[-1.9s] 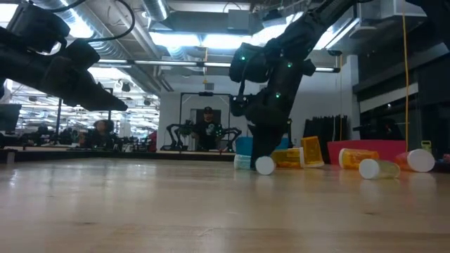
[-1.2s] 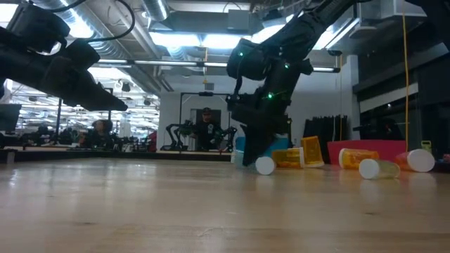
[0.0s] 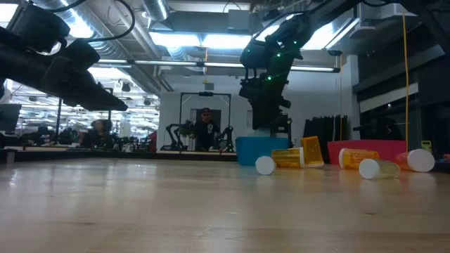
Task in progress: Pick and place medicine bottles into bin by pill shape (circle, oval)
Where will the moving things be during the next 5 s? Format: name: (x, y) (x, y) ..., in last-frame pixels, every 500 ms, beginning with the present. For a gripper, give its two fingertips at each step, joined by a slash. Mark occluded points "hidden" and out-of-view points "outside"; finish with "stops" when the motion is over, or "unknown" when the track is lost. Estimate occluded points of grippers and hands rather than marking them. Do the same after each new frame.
pale blue pill bottle: (266, 165) (266, 165) (266, 165) (266, 165) (265, 165) (261, 163) (262, 149) (261, 115) (257, 120) hidden hidden
robot's right gripper: (257, 130)/(263, 131) (264, 116)/(270, 119) (285, 138)/(274, 141) (284, 151)/(268, 148) (279, 171)/(262, 165) (270, 174)/(262, 170) (270, 154)/(266, 150) (266, 121)/(266, 118) (260, 121)/(263, 118) (260, 122)/(263, 119) (273, 118)/(277, 114)

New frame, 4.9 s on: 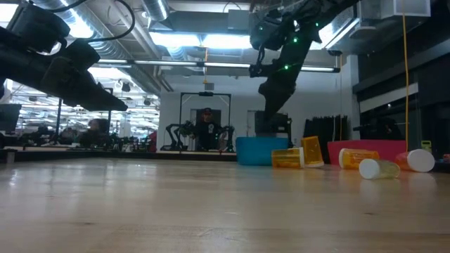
pale yellow pill bottle: (380, 169) (380, 169) (380, 169) (380, 169) (380, 169) (380, 169) (380, 169) (380, 169) (378, 169) (367, 168) (345, 156)
robot's left gripper: (126, 110)/(123, 107) (126, 110)/(123, 107) (126, 110)/(123, 107) (126, 110)/(123, 107) (127, 108)/(124, 105) (143, 65)/(143, 53) (201, 65)/(205, 58) (216, 88)/(220, 82) (224, 104)/(229, 99) stops
robot's right gripper: (268, 122)/(273, 117) (316, 82)/(316, 86) (340, 54)/(339, 59) (337, 48)/(334, 49) (334, 54)/(330, 53) (357, 61)/(353, 60) (370, 69)/(364, 68) (392, 131)/(382, 132) (400, 163)/(388, 163) (392, 188)/(379, 185) (369, 180)/(366, 179)

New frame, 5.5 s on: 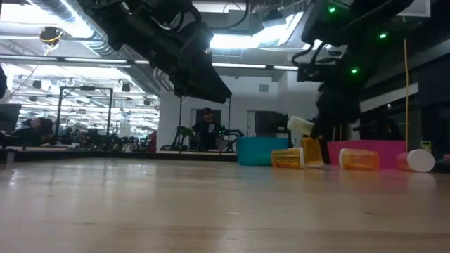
pale yellow pill bottle: (304, 127) (275, 109) (266, 106) (265, 109) (266, 112) hidden hidden hidden hidden hidden hidden
orange pill bottle: (288, 158) (288, 158) (288, 158) (288, 158) (288, 158) (288, 158) (288, 158) (288, 158) (287, 158) (285, 158) (305, 159)
robot's left gripper: (225, 102)/(230, 97) (225, 102)/(230, 97) (225, 102)/(230, 97) (211, 99)/(220, 99) (211, 99)/(220, 98) (214, 100)/(222, 98) (220, 102)/(227, 99) stops
robot's right gripper: (316, 140)/(317, 137) (277, 117)/(281, 115) (266, 113)/(269, 114) (268, 116)/(271, 117) (266, 114)/(271, 115) (269, 119)/(275, 121) (280, 132)/(284, 135) (291, 142)/(294, 141) (291, 159)/(294, 157) (293, 162)/(296, 161) (304, 169)/(307, 169)

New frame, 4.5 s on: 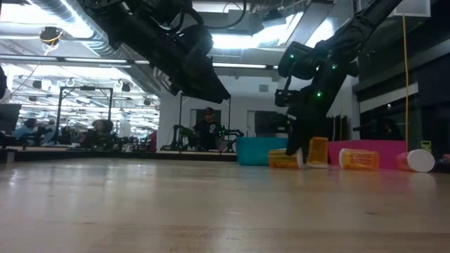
orange pill bottle: (285, 158) (305, 159) (305, 159) (317, 122) (335, 98) (358, 98) (363, 106) (364, 111) hidden hidden hidden
robot's right gripper: (293, 162)/(296, 161) (304, 169)/(307, 169) (303, 168)/(306, 169) (317, 137)/(321, 137) (334, 100)/(342, 97) (356, 107)/(367, 101) (365, 119)/(375, 112) (363, 123)/(374, 117) (363, 123)/(373, 118) (359, 126)/(371, 121) (358, 127)/(371, 122)

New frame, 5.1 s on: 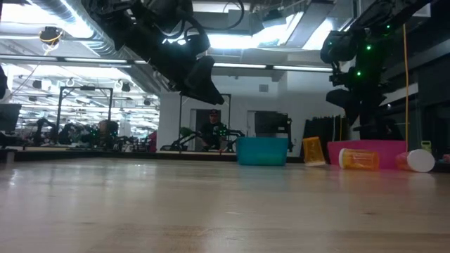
orange pill bottle: (314, 152) (314, 152) (314, 152) (314, 152) (311, 152) (308, 152) (309, 152) (311, 147) (322, 128) (351, 120) (368, 129)
robot's right gripper: (356, 128)/(369, 123) (328, 123)/(337, 123) (328, 136)/(335, 135) (321, 153)/(326, 149) (313, 150)/(320, 147) (304, 146)/(313, 144) (308, 152)/(316, 148) (310, 150)/(317, 146) (321, 128)/(328, 123) (365, 115)/(375, 111) (370, 131)/(380, 124)

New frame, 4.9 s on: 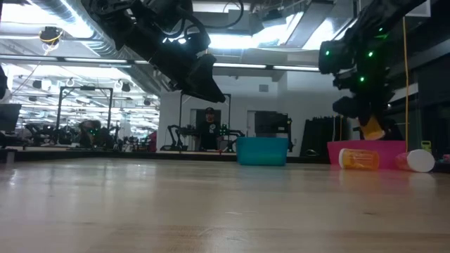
orange pill bottle: (370, 127) (362, 136) (364, 140) (363, 141) (358, 142) (353, 142) (353, 141) hidden hidden hidden hidden
robot's right gripper: (370, 127)/(380, 121) (363, 138)/(371, 131) (366, 144)/(375, 137) (368, 147)/(377, 141) (366, 147)/(376, 141) (349, 146)/(359, 141) (352, 145)/(360, 138) (352, 144)/(363, 136) (354, 148)/(370, 139) (359, 128)/(376, 120) (380, 149)/(397, 145)

